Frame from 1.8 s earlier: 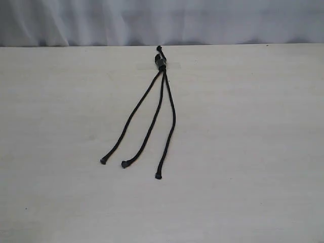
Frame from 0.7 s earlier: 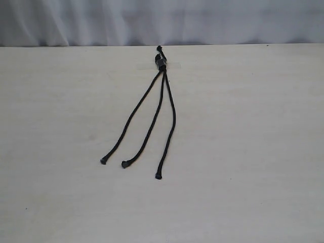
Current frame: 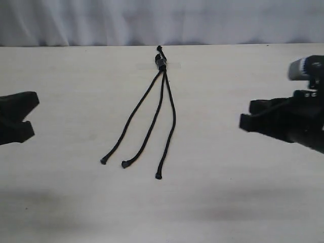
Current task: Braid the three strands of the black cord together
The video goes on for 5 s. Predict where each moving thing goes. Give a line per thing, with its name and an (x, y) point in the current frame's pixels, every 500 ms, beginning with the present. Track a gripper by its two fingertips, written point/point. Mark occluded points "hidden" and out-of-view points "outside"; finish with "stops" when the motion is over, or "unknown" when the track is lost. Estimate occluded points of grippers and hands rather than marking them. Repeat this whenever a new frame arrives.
black three-strand cord: (150, 116) (150, 116) (150, 116) (148, 112) (146, 109) (141, 106) (141, 108) (140, 110) (140, 111) (140, 111) (143, 110)
robot's left gripper: (35, 98)/(35, 98) (112, 138)/(112, 138) (137, 143)/(147, 149) (135, 154)/(148, 163) (121, 136)/(122, 137) (77, 111)/(78, 111) (83, 127)/(84, 127) (76, 124)/(90, 128) (30, 65)/(50, 68) (32, 66)/(52, 69) (33, 65)/(53, 68)
robot's right gripper: (257, 105)/(259, 104) (227, 126)/(229, 125) (268, 120)/(270, 119) (268, 120)/(270, 120) (268, 120)/(270, 120) (268, 122)/(270, 121) (267, 120)/(269, 120) (255, 110)/(271, 109) (144, 129)/(159, 121) (98, 153)/(118, 142) (113, 156)/(126, 148)

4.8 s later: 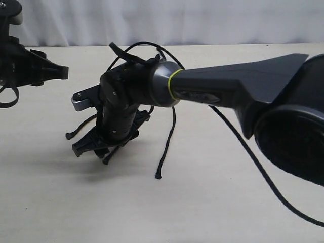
black three-strand cord: (140, 111) (147, 109) (153, 107) (160, 105) (163, 108) (166, 112) (167, 112) (167, 112) (167, 112) (161, 110) (156, 107)
robot's left gripper: (33, 65)/(53, 69) (34, 64)/(54, 68) (34, 64)/(54, 68) (35, 64)/(55, 67) (37, 64)/(57, 67) (47, 57)/(66, 60) (118, 78)/(135, 85) (166, 135)/(180, 145) (166, 151)/(177, 160) (129, 119)/(130, 120) (120, 140)/(121, 140)
robot's right gripper: (99, 155)/(120, 144) (125, 155)/(127, 154) (165, 87)/(167, 86) (232, 104)/(234, 104) (233, 124)/(245, 122) (229, 101)/(241, 98) (259, 62)/(262, 61) (268, 78)/(270, 78) (268, 77)/(270, 77) stops

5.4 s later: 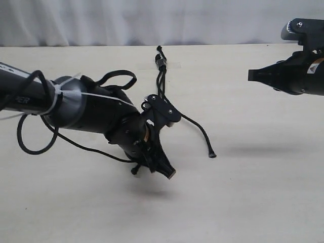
black three-strand cord: (163, 111) (162, 114) (162, 114) (162, 115) (162, 115) (162, 114) (165, 109) (170, 110) (162, 114) (163, 117) (163, 117)
robot's left gripper: (153, 158)/(153, 159) (129, 136)/(130, 137) (123, 138)/(137, 148) (118, 91)/(134, 103) (69, 66)/(69, 66) (67, 63)/(67, 63) stops
robot's right gripper: (268, 75)/(270, 75) (268, 75)/(270, 75) (268, 75)/(270, 75) (238, 97)/(240, 97) (160, 147)/(177, 137) (154, 161)/(164, 155) (186, 111)/(188, 109) (205, 130)/(207, 128) (194, 132)/(195, 131) (195, 134)/(211, 121) (213, 66)/(217, 63)

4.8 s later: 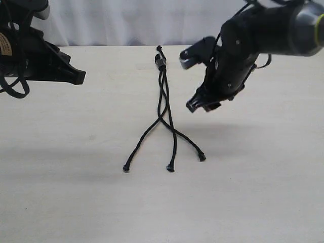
robot's left gripper: (68, 61)/(68, 62) (66, 58)/(66, 58) (9, 33)/(9, 33) outside outside outside outside outside stops
robot's right gripper: (205, 110)/(221, 98) (233, 30)/(235, 29) (281, 37)/(283, 35) (315, 18)/(318, 16) (316, 18)/(319, 16) (316, 17)/(319, 16) (316, 16)/(319, 14) (317, 14)/(320, 13) (317, 14)/(320, 13) (310, 40)/(313, 39) (292, 164)/(294, 163)

